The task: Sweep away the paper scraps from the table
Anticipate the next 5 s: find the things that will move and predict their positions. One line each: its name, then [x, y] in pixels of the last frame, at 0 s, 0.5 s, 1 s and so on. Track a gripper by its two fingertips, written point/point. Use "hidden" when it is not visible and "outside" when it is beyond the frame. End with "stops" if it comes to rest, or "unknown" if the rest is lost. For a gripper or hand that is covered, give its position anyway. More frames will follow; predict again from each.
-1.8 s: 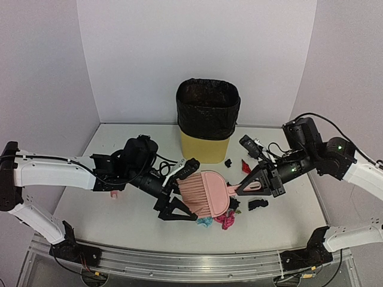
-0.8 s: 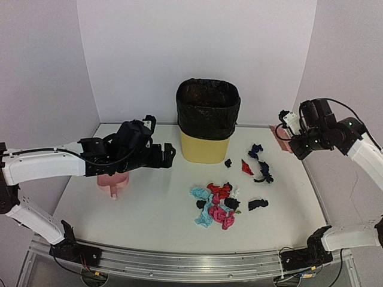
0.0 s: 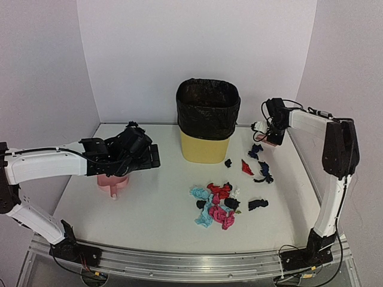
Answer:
pink hand brush: [268, 138] [264, 148] [251, 166] [244, 172] [244, 168] [238, 174] [245, 173] [281, 171] [281, 178] [256, 178] [260, 168]
narrow red paper scrap: [247, 167] [247, 167] [247, 181] [247, 189] [247, 189] [247, 189] [247, 189] [247, 189] [247, 189] [244, 192] [239, 191]
navy paper scrap: [256, 151] [253, 155] [240, 171] [232, 181] [231, 180] [231, 181] [230, 181] [230, 181] [230, 181] [227, 179] [221, 178]
navy paper scrap: [264, 169] [264, 169] [258, 176] [254, 181] [253, 181] [253, 181] [253, 181] [253, 181] [253, 181] [240, 180] [232, 179]
twisted navy paper scrap: [265, 179] [265, 179] [267, 182] [267, 184] [267, 184] [267, 184] [267, 184] [267, 184] [267, 184] [246, 178] [235, 172]
small dark paper scrap: [228, 163] [228, 163] hidden hidden [222, 169] [220, 174] [217, 178] [217, 178] [217, 178] [217, 178] [211, 178]
tapered black paper scrap: [266, 176] [266, 176] [263, 181] [261, 185] [261, 185] [261, 185] [261, 185] [261, 185] [261, 185] [249, 186] [243, 185]
robot's left gripper: [130, 158]/[156, 154] [125, 158]/[151, 154] [122, 162]/[148, 157] [120, 164]/[145, 158] [119, 164]/[145, 158] [119, 164]/[145, 158] [118, 166]/[143, 160] [117, 172]/[142, 165] [108, 178]/[133, 169] [103, 179]/[127, 169] [103, 179]/[127, 169]
robot's right gripper: [275, 138]/[275, 137] [270, 149]/[270, 149] [252, 168]/[252, 167] [251, 165]/[251, 164] [249, 161]/[249, 160] [239, 171]/[239, 170] [249, 163]/[249, 162] [289, 166]/[290, 165] [283, 178]/[283, 178] [258, 177]/[259, 176] [251, 165]/[251, 165]

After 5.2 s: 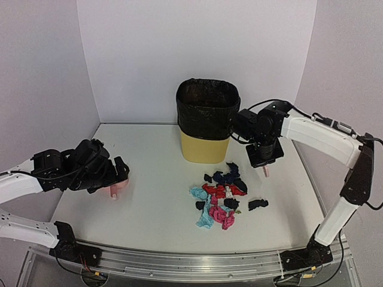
pink hand brush: [264, 163] [278, 189] [261, 195] [259, 191] [283, 170] [284, 166] [284, 162] [281, 159] [265, 166] [258, 175] [257, 186]
pink dustpan: [113, 181] [113, 181] [113, 181] [113, 181] [113, 181] [113, 181] [114, 180] [122, 174] [153, 195] [179, 221] [186, 227]
long black paper scrap: [258, 204] [258, 204] [248, 204] [241, 204] stops
robot's left gripper: [104, 180]/[128, 170] [105, 185]/[129, 177] [95, 196]/[119, 185] [98, 200]/[123, 191] [105, 189]/[124, 180] [107, 195]/[122, 189] [110, 193]/[118, 190] [117, 187]/[121, 186] [147, 204]/[152, 206] [156, 228]/[159, 233] [160, 230]/[163, 235]
robot's right gripper: [264, 162]/[265, 161] [278, 188]/[279, 187] [256, 193]/[257, 193] [261, 187]/[262, 187] [284, 167]/[285, 167] [283, 164]/[284, 164] [284, 165]/[285, 165] [285, 165]/[285, 165] [268, 174]/[268, 173] [262, 175]/[262, 175] [263, 185]/[263, 185]

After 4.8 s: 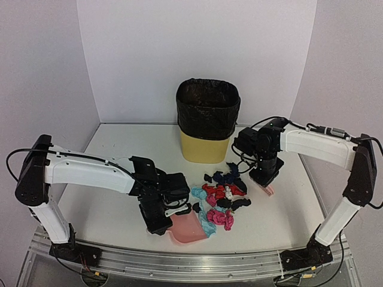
pink hand brush: [263, 182] [250, 191] [228, 201] [221, 200] [232, 187] [246, 167] [275, 161] [290, 169] [292, 174] [293, 178] [292, 181]
pink dustpan: [184, 226] [188, 227] [197, 226] [200, 225] [200, 222] [202, 215] [210, 201] [218, 176] [217, 145] [216, 120] [208, 97]
large light blue paper scrap: [208, 222] [211, 223] [207, 228] [205, 231] [205, 229] [208, 222] [219, 207] [229, 181] [228, 149] [229, 122] [222, 93]
small light blue paper scrap: [198, 193] [199, 193] hidden hidden hidden hidden hidden hidden hidden [171, 191] [171, 191]
large magenta paper scrap: [216, 216] [218, 217] [209, 220] [206, 224] [205, 223] [205, 216] [210, 201] [217, 175] [215, 146] [215, 121] [208, 96]
twisted pink paper scrap: [229, 221] [230, 221] [224, 223] [221, 222] [220, 220] [224, 213] [227, 209] [228, 209] [225, 210] stops
small magenta paper scrap: [211, 200] [211, 200] hidden hidden hidden hidden hidden [181, 202] stops
large red paper scrap: [214, 190] [213, 190] [198, 191] [192, 191] [188, 190] [187, 190] hidden [186, 191] stops
narrow red paper scrap: [236, 190] [234, 191] [211, 197] [203, 198] [202, 197] hidden hidden [204, 199] stops
white paper scrap: [229, 193] [227, 193] [205, 199] hidden hidden hidden hidden [199, 203] stops
navy paper scrap: [229, 178] [229, 179] hidden hidden [224, 184] [224, 184] hidden hidden hidden [224, 184] [224, 184]
long black paper scrap: [241, 204] [241, 204] [222, 212] [213, 215] [210, 213] [212, 205] [221, 190] [227, 163] [223, 134] [222, 108] [213, 84]
black paper wad: [224, 203] [224, 203] [206, 209] [199, 214] [195, 213] [194, 204] [199, 188] [206, 162] [203, 134] [201, 112] [195, 90]
small black paper wad: [197, 207] [200, 207] [194, 212] [189, 216] [186, 216] [186, 209] [193, 195] [200, 170] [198, 143] [197, 120] [192, 97]
tapered black paper scrap: [241, 185] [239, 184] [214, 195] [207, 194] [207, 194] [208, 196] hidden [208, 197] stops
robot's left gripper: [159, 229]/[161, 234] [163, 230]/[165, 234] [171, 229]/[173, 233] [173, 230]/[175, 234] [172, 230]/[174, 235] [173, 221]/[175, 226] [182, 209]/[184, 214] [189, 187]/[192, 191] [191, 158]/[194, 162] [191, 138]/[195, 141] [187, 114]/[191, 116]
robot's right gripper: [266, 181]/[266, 180] [251, 191]/[252, 190] [229, 203]/[230, 202] [221, 204]/[222, 204] [235, 187]/[235, 187] [256, 171]/[257, 171] [287, 167]/[288, 167] [293, 171]/[294, 171] [295, 175]/[296, 175] [295, 180]/[296, 180] [293, 182]/[294, 182]

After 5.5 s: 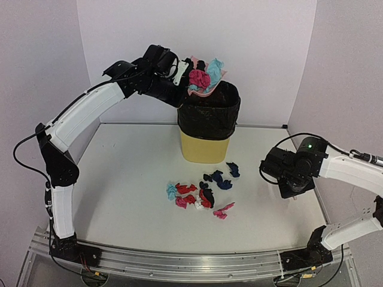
pink hand brush: [292, 185] [294, 189] [294, 192] [294, 192] [294, 192] [292, 186] [285, 178] [262, 172] [241, 170] [205, 184] [215, 174]
pink dustpan: [203, 78] [196, 71] [195, 63] [200, 62] [207, 66] [188, 54] [159, 133] [149, 188] [156, 209] [174, 204] [181, 196]
large light blue paper scrap: [212, 74] [210, 75] [209, 82] [210, 91] hidden hidden hidden hidden hidden hidden hidden
white paper scrap: [199, 203] [199, 203] [199, 203] [199, 203] [199, 203] [199, 203] [199, 203] [199, 203] [199, 203] [199, 204] [204, 194]
navy paper scrap: [217, 176] [217, 176] [217, 176] [217, 176] [217, 176] [217, 176] [217, 176] [217, 176] [216, 176] [191, 184] [190, 181]
navy paper scrap: [224, 184] [224, 184] [224, 184] [224, 184] [224, 184] [224, 184] [224, 184] [224, 184] [224, 184] [207, 195] [208, 194]
twisted navy paper scrap: [233, 169] [233, 169] [233, 169] [233, 169] [233, 169] [233, 169] [233, 169] [233, 169] [227, 172] [193, 184] [192, 179]
small dark paper scrap: [208, 178] [208, 178] [208, 178] [208, 178] [208, 178] [208, 178] [208, 178] [208, 178] [206, 178] [189, 183] [188, 177]
robot's left gripper: [182, 97]/[187, 99] [178, 91]/[182, 94] [174, 77]/[178, 80] [179, 81]/[182, 85] [184, 81]/[187, 85] [166, 64]/[171, 67] [140, 157]/[145, 159] [123, 214]/[128, 217] [135, 217]/[139, 219] [153, 211]/[156, 214] [159, 208]/[162, 211]
robot's right gripper: [293, 187]/[294, 187] [294, 192]/[295, 192] [295, 194]/[296, 194] [295, 194]/[296, 194] [295, 194]/[296, 194] [293, 188]/[294, 188] [289, 179]/[290, 179] [258, 178]/[259, 178] [246, 169]/[246, 169] [211, 183]/[211, 182] [201, 188]/[202, 187]

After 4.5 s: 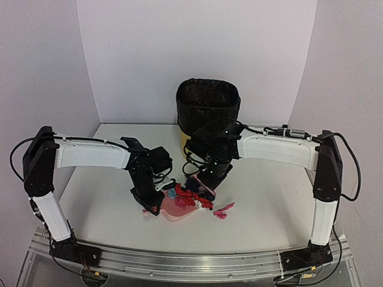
pink hand brush: [205, 184] [215, 174] [225, 165] [257, 162] [275, 168] [276, 174] [276, 179] [279, 182] [281, 186] [282, 190] [282, 192]
pink dustpan: [174, 204] [181, 196] [187, 188] [194, 169] [200, 148] [204, 133] [208, 119] [207, 106] [204, 93] [196, 79] [193, 70]
small light blue paper scrap: [171, 193] [172, 187] [173, 182] [179, 164] [187, 138] [193, 122] [196, 108] [195, 96] [194, 88] hidden hidden
small magenta paper scrap: [181, 203] [182, 197] [183, 191] [189, 174] [197, 152] [201, 139] [203, 126] [203, 113] [201, 101] [192, 89] hidden
large red paper scrap: [184, 193] [183, 188] [182, 182] [188, 164] [194, 142] [198, 130] [201, 119] [200, 106] [198, 95] [194, 84] [196, 81]
narrow red paper scrap: [203, 201] [202, 203] [201, 204] [202, 210] stops
white paper scrap: [199, 204] [204, 194] [209, 184] stops
twisted navy paper scrap: [193, 184] [192, 179] [190, 174] [196, 156] [203, 133] [206, 120] [208, 109] [206, 96] [201, 84] [192, 73] [190, 65]
small dark paper scrap: [189, 183] [188, 177] [187, 171] [193, 152] [200, 129] [202, 116] [204, 104] [201, 92] [197, 81] [189, 70] [187, 61]
tapered black paper scrap: [206, 198] [213, 191] [219, 185] [221, 183] stops
robot's left gripper: [153, 211]/[156, 214] [159, 208]/[162, 211] [163, 197]/[167, 199] [169, 182]/[172, 185] [176, 158]/[180, 160] [178, 146]/[182, 149] [183, 133]/[187, 136] [184, 121]/[189, 123] [183, 110]/[188, 112] [178, 98]/[182, 100] [174, 91]/[178, 94]
robot's right gripper: [211, 183]/[211, 182] [201, 188]/[202, 187] [226, 164]/[226, 163] [266, 160]/[266, 160] [281, 170]/[282, 170] [281, 173]/[282, 173] [281, 179]/[281, 179] [281, 185]/[282, 184] [281, 187]/[281, 187] [282, 193]/[283, 193] [283, 195]/[283, 195]

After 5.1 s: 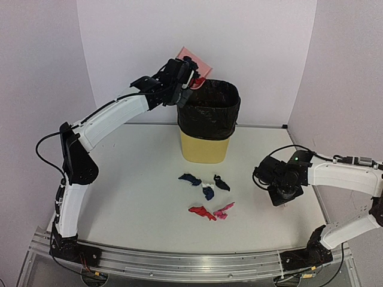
pink hand brush: [282, 193] [281, 193] [281, 193] [275, 190] [261, 185] [244, 181] [223, 178] [196, 177] [198, 183] [205, 178] [217, 170]
pink dustpan: [192, 69] [203, 68] [206, 65] [202, 74] [174, 149] [161, 199] [171, 201] [179, 198] [183, 195] [188, 191] [183, 189]
white paper scrap: [208, 185] [208, 185] [208, 185] [208, 185] [208, 185] [208, 185] [205, 186] [184, 193] [181, 200] [185, 201] [183, 199]
navy paper scrap: [190, 179] [190, 179] [190, 179] [190, 179] [190, 179] [190, 179] [189, 179] [180, 183] [177, 187] [181, 184] [177, 183]
tapered black paper scrap: [221, 183] [221, 183] [221, 183] [221, 183] [221, 183] [221, 183] [218, 183] [192, 186] [192, 194] [195, 193] [192, 190]
robot's left gripper: [174, 89]/[178, 92] [182, 82]/[185, 86] [183, 80]/[185, 84] [171, 63]/[177, 66] [152, 183]/[156, 185] [141, 211]/[145, 213] [152, 206]/[155, 209] [158, 202]/[161, 205] [161, 201]/[164, 205] [163, 199]/[165, 203] [162, 193]/[164, 197]
robot's right gripper: [283, 195]/[283, 195] [282, 196]/[283, 196] [282, 196]/[283, 196] [279, 192]/[280, 192] [266, 186]/[267, 186] [245, 180]/[246, 179] [223, 176]/[224, 175] [197, 177]/[198, 177] [200, 182]/[201, 182] [208, 178]/[208, 177] [219, 169]/[219, 168]

